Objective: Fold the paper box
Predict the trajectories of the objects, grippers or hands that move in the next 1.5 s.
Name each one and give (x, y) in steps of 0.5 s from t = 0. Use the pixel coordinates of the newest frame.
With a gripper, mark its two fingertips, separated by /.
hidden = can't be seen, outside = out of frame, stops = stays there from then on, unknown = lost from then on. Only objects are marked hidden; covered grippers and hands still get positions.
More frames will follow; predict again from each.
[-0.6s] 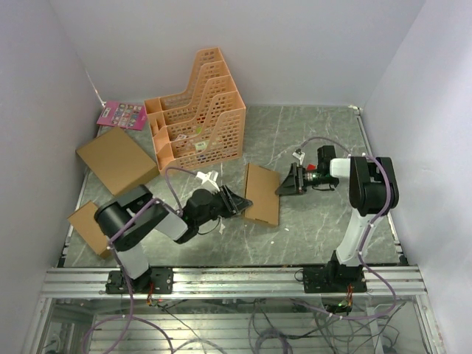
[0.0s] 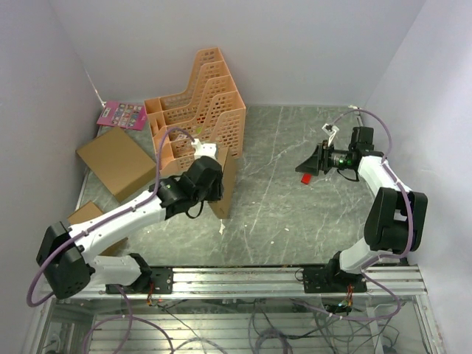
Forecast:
small brown cardboard box: (223, 184) (218, 193) (220, 198) (223, 204)
robot's left gripper: (214, 188)/(222, 189) (215, 198)/(222, 201) (231, 208)/(250, 221) (209, 175)/(229, 177)
robot's right gripper: (296, 169)/(301, 166) (300, 168)/(305, 165) (303, 167)/(308, 164) (316, 158)/(334, 142)

